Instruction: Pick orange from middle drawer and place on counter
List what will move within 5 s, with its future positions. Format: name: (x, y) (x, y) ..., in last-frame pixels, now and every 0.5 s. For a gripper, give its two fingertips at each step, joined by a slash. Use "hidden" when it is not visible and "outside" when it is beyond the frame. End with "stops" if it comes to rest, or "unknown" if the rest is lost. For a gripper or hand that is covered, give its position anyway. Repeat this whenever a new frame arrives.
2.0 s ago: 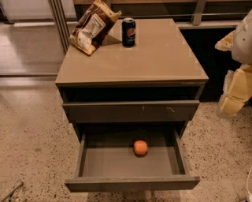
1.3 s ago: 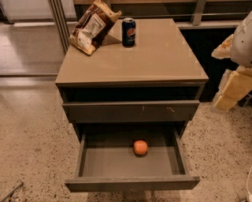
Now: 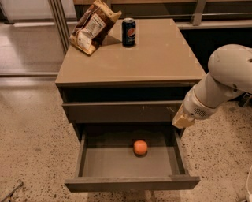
robot gripper: (174, 120)/(172, 125) (171, 124)/(170, 128) (167, 135)/(167, 139) (163, 137)/(162, 141) (161, 140)/(161, 143) (159, 144)/(159, 147) (156, 148)/(156, 151) (156, 148)/(156, 151) (153, 148)/(153, 151) (151, 146)/(150, 152) (150, 142)/(146, 157)

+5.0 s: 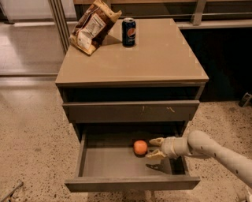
orange: (141, 148) (141, 148) (141, 148) (141, 148) (141, 148) (139, 149) (139, 150) (141, 147) (143, 138) (142, 121) (142, 116)
robot gripper: (150, 142)/(146, 157) (150, 136)/(145, 161) (147, 134)/(142, 163) (142, 136)/(139, 162) (140, 138)/(136, 160) (138, 141)/(136, 157) (138, 142)/(136, 158) (140, 138)/(138, 155) (141, 129)/(139, 147) (140, 111)/(138, 131) (140, 106)/(138, 126)

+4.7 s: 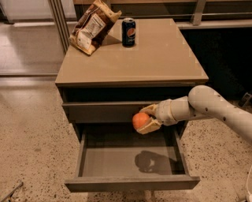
orange: (141, 122) (142, 114) (143, 102) (143, 88) (143, 74) (144, 58) (143, 49) (143, 51) (142, 54) (142, 57) (141, 58)
robot gripper: (139, 111)/(137, 131) (140, 103)/(138, 124) (141, 90)/(138, 113) (142, 75)/(138, 100) (143, 60)/(137, 87) (145, 45)/(138, 70) (144, 37)/(137, 60) (144, 41)/(137, 61) (144, 45)/(136, 63) (144, 48)/(136, 65) (144, 49)/(135, 66)

